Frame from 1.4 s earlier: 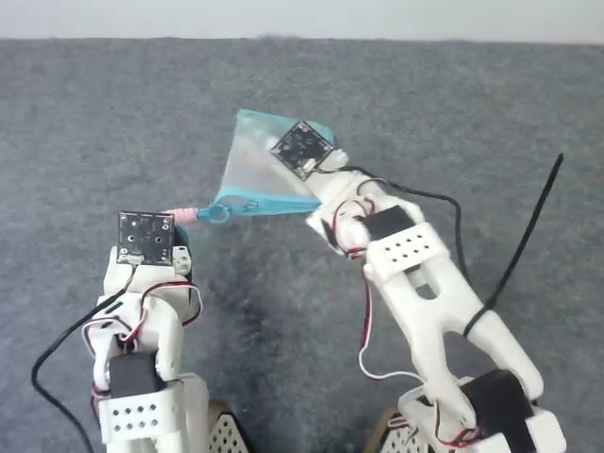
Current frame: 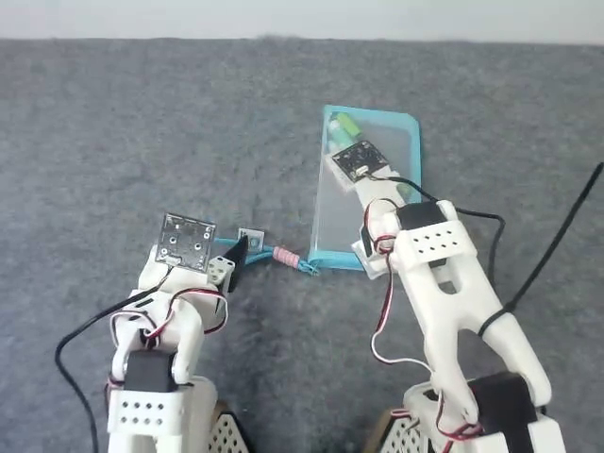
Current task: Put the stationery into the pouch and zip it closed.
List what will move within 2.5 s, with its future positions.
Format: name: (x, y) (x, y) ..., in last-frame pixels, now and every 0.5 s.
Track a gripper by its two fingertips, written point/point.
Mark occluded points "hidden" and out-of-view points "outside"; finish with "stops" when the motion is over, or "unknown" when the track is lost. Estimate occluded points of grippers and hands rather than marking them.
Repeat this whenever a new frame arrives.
left gripper: (196, 229)/(246, 235) (194, 229)/(246, 232) (193, 228)/(245, 228) (194, 228)/(245, 233) (195, 249)/(250, 252) (195, 250)/(250, 253)
right gripper: (351, 191)/(359, 187) (377, 197)/(385, 193) (400, 251)/(408, 248) (428, 268)/(435, 266) (432, 277)/(439, 276) (431, 286)/(439, 284)

